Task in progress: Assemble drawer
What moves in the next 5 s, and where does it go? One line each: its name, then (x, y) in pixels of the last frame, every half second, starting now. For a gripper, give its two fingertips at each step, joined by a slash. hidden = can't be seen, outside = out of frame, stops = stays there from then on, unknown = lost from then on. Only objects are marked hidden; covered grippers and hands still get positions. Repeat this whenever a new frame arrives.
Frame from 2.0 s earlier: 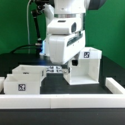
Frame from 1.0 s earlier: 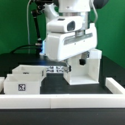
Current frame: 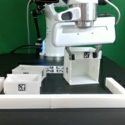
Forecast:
white drawer housing: (83, 66) (83, 66) (83, 66) (83, 66) (83, 66) (83, 66) (81, 66) (81, 66) (81, 71) (83, 75) (84, 76)
gripper: (74, 60)/(93, 58) (81, 47)/(99, 45) (81, 47)/(99, 45) (84, 47)/(101, 46) (87, 53)/(103, 51) (89, 54)/(99, 53) (94, 53)/(95, 53) (94, 53)/(95, 53) (95, 57)/(96, 56) (98, 60)/(99, 60) (100, 60)/(101, 60)

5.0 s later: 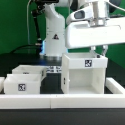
white drawer housing: (84, 76) (85, 75) (85, 74) (89, 73) (92, 73) (99, 74) (101, 75) stops
gripper: (100, 60)/(101, 60) (103, 60)/(105, 60) (102, 60)/(104, 60) (103, 58)/(105, 57) (104, 59)/(106, 58) (106, 60)/(107, 59) (109, 60)/(110, 60) (106, 62)/(113, 58) (100, 50)/(117, 41) (97, 48)/(115, 39) (85, 48)/(109, 43)

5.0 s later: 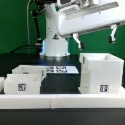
gripper: (85, 48)/(109, 43) (66, 47)/(90, 45) (47, 51)/(70, 49) (42, 55)/(64, 52) (35, 63)/(57, 61) (29, 68)/(51, 66) (26, 80)/(47, 79) (28, 86)/(48, 85) (33, 86)/(44, 85) (38, 85)/(39, 85) (38, 84)/(39, 84)

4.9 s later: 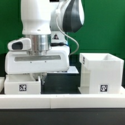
white drawer with knob: (23, 86) (28, 77) (34, 79) (39, 80) (44, 81) (53, 82) (61, 84) (63, 85) (67, 86) (70, 87) (74, 88)
gripper: (38, 85)/(39, 85) (42, 77)/(44, 77) (42, 77)/(43, 77) (45, 78)/(46, 78) (46, 79)/(46, 78) (47, 79)/(47, 79) (53, 80)/(53, 79) (55, 82)/(55, 81) (61, 83)/(61, 83) (63, 84)/(63, 84) (64, 85)/(64, 84)

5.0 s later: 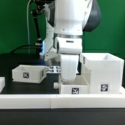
white drawer with knob: (74, 88) (75, 88) (78, 88) (79, 88) (80, 88) stops
gripper: (64, 85)/(64, 84) (66, 85)/(66, 84) (68, 84)/(68, 84) (68, 85)/(68, 84) (71, 85)/(70, 84) (70, 86)/(69, 83) (71, 79)/(69, 73) (65, 81)/(62, 74) (54, 85)/(53, 77) (56, 94)/(54, 84) (61, 95)/(59, 85)

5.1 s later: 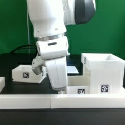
white drawer with knob: (80, 89) (90, 89) (95, 89) (97, 89) (101, 89) stops
gripper: (61, 95)/(59, 85) (71, 94)/(68, 85) (79, 92)/(76, 83) (80, 93)/(76, 84) (84, 94)/(79, 84) (64, 94)/(62, 83) (43, 80)/(46, 73) (39, 73)/(43, 67) (35, 73)/(45, 67) (26, 65)/(43, 61) (26, 63)/(45, 61)

